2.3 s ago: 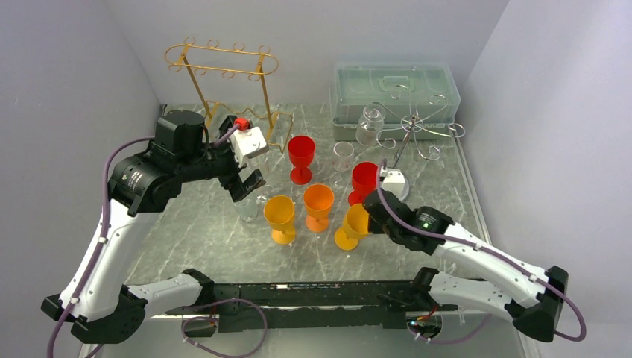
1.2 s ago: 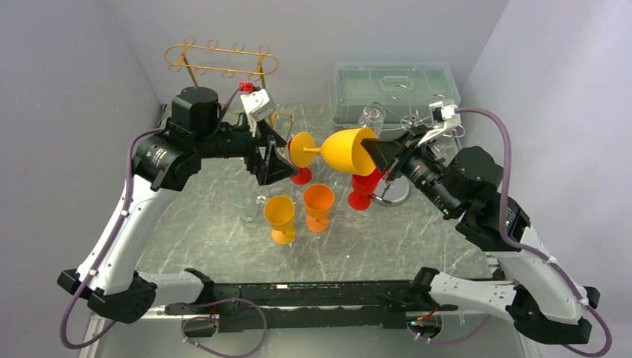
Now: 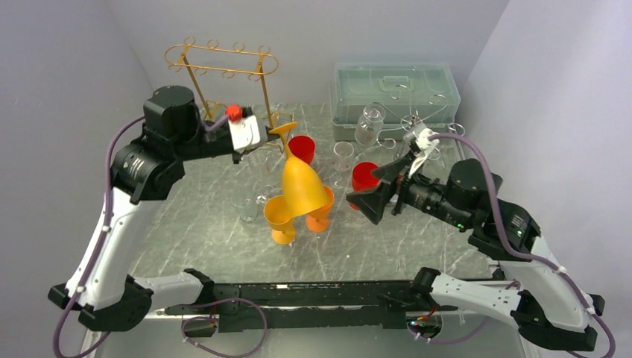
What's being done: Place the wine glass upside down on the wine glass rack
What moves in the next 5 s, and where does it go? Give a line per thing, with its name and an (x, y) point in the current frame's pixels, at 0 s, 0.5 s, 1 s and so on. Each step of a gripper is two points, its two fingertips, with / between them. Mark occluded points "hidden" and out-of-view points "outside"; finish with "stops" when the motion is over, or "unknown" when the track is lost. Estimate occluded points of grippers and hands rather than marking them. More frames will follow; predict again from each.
yellow plastic goblet: (300, 179) (290, 183) (291, 171) (311, 168) (361, 169) (397, 169) (398, 163) (399, 157) (392, 153) (385, 149) (382, 150)
robot's left gripper: (280, 135)/(280, 136) (280, 138)/(280, 138) (280, 135)/(280, 135) (282, 128)/(284, 148) (278, 121)/(284, 163) (275, 126)/(281, 168) (273, 128)/(279, 171) (274, 131)/(279, 173) (273, 134)/(278, 176) stops
robot's right gripper: (349, 194)/(372, 171) (314, 191)/(333, 167) (288, 204)/(304, 177) (289, 197)/(301, 179) (358, 194)/(377, 185) (380, 190)/(404, 189) (388, 180)/(414, 182) (383, 175)/(408, 177) (374, 170)/(398, 171) (370, 168)/(393, 167) (369, 169)/(393, 165)

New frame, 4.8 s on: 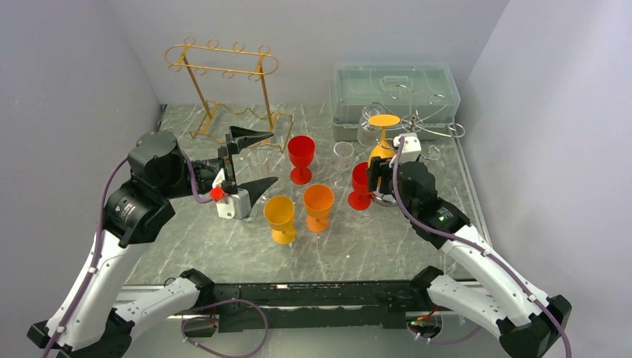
yellow plastic goblet: (382, 148) (380, 152) (383, 159) (391, 161) (380, 163) (377, 166) (379, 168) (381, 167) stops
robot's right gripper: (369, 169)/(393, 166) (370, 174)/(393, 168) (373, 181)/(396, 173) (380, 183)/(403, 177) (381, 185)/(412, 181) (385, 189)/(417, 186) (381, 195)/(405, 195) (352, 222)/(374, 215) (337, 196)/(358, 188) (339, 187)/(357, 181) (337, 188)/(351, 182)

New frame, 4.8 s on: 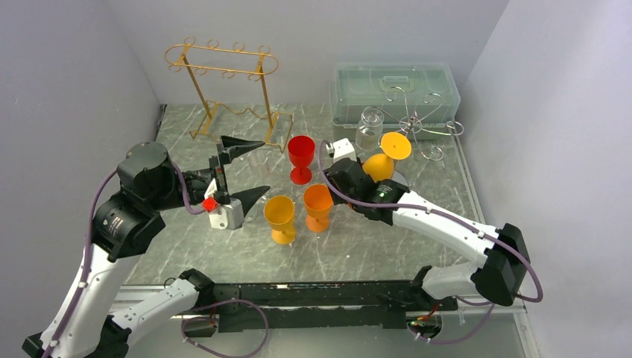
red plastic goblet: (360, 184) (359, 184) (359, 184) (358, 185) (354, 188) (345, 189) (328, 187) (313, 183) stops
orange plastic goblet: (318, 207) (317, 207) (318, 207) (318, 207) (318, 207) (317, 207) (308, 207) (297, 206) (300, 208) (303, 210) (304, 211)
robot's left gripper: (265, 145)/(270, 187) (265, 146)/(270, 188) (264, 147)/(269, 189) (264, 148)/(269, 189) (264, 148)/(269, 189) (265, 148)/(270, 189) (265, 148)/(270, 189) (265, 148)/(270, 189) (265, 148)/(270, 190) (264, 146)/(271, 188) (310, 118)/(313, 160)
robot's right gripper: (336, 188)/(352, 181) (334, 188)/(349, 180) (339, 184)/(354, 177) (346, 186)/(357, 180) (341, 185)/(342, 185) (332, 187)/(332, 186) (317, 187)/(317, 187) (303, 183)/(305, 182) (304, 186)/(315, 179) (316, 135)/(340, 125) (394, 77)/(420, 77)

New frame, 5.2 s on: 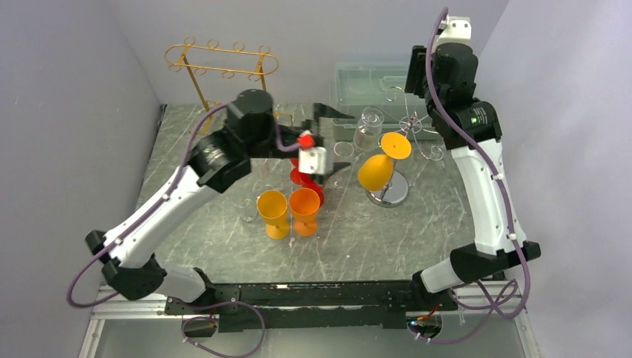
yellow plastic goblet: (381, 166) (385, 166) (382, 164) (380, 165) (378, 165) (374, 163) (371, 157) (368, 156) stops
robot's left gripper: (352, 119)/(349, 163) (417, 144)/(405, 183) (434, 161)/(419, 186) (449, 159)/(440, 175) (440, 161)/(437, 165) (428, 159)/(427, 162) (416, 154)/(414, 157) (408, 143)/(399, 167) (382, 133)/(376, 173) (236, 132)/(254, 165) (208, 175)/(221, 184)
robot's right gripper: (415, 73)/(440, 75) (438, 80)/(461, 84) (426, 90)/(443, 93) (424, 94)/(439, 96) (432, 97)/(445, 101) (448, 108)/(460, 112) (460, 121)/(470, 124) (459, 122)/(472, 127) (466, 103)/(493, 114) (406, 84)/(435, 88) (346, 112)/(373, 108)

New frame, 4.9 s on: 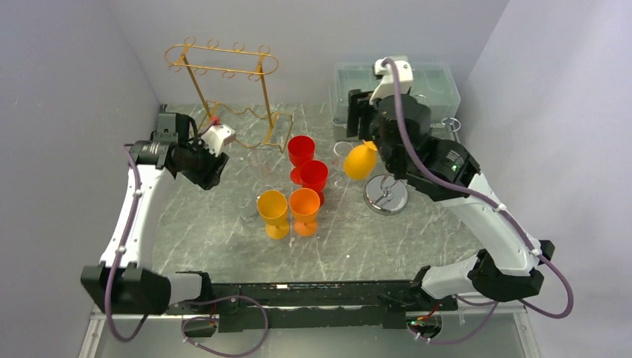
clear ribbed wine glass: (248, 202) (248, 202) (248, 202) (236, 204) (222, 169) (210, 142) (203, 127) (205, 124) (206, 122) (229, 119) (286, 132)
robot's left gripper: (207, 173)/(219, 183) (219, 178)/(237, 188) (226, 191)/(240, 199) (234, 201)/(236, 202) (208, 168)/(209, 168) (196, 144)/(197, 145) (182, 112)/(184, 114) (183, 117)/(184, 118) (187, 119)/(188, 120) (182, 117)/(195, 126) (190, 118)/(220, 155)
robot's right gripper: (352, 108)/(379, 105) (329, 130)/(357, 123) (318, 145)/(344, 138) (314, 152)/(339, 145) (304, 153)/(333, 144) (264, 140)/(299, 127) (235, 149)/(246, 145) (204, 146)/(206, 147) (195, 137)/(189, 140) (195, 136)/(195, 137) (276, 142)/(289, 136)

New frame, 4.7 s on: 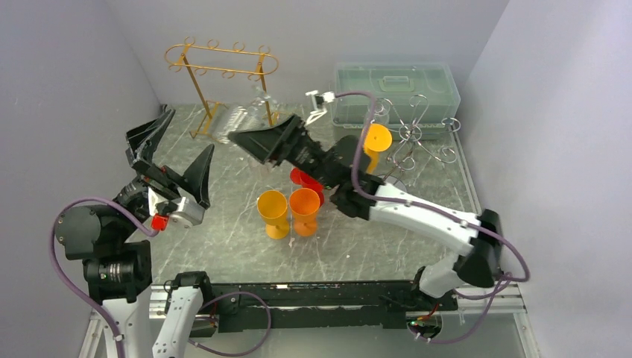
clear ribbed wine glass: (241, 118) (324, 146) (384, 180) (402, 183) (407, 181) (384, 193) (349, 211) (326, 226) (329, 241) (330, 250) (329, 253)
robot's left gripper: (176, 111)/(212, 143) (201, 124)/(226, 163) (208, 135)/(230, 173) (211, 139)/(232, 177) (214, 142)/(234, 180) (224, 143)/(241, 184) (239, 141)/(242, 185) (255, 175)/(253, 210) (250, 194)/(252, 231) stops
robot's right gripper: (229, 133)/(236, 132) (318, 168)/(336, 158) (374, 199)/(395, 191) (403, 198)/(427, 193) (400, 191)/(426, 185) (392, 201)/(414, 185) (318, 221)/(330, 201) (294, 222)/(303, 201) (303, 242)/(312, 225) (305, 243)/(309, 237) (319, 244)/(345, 226)

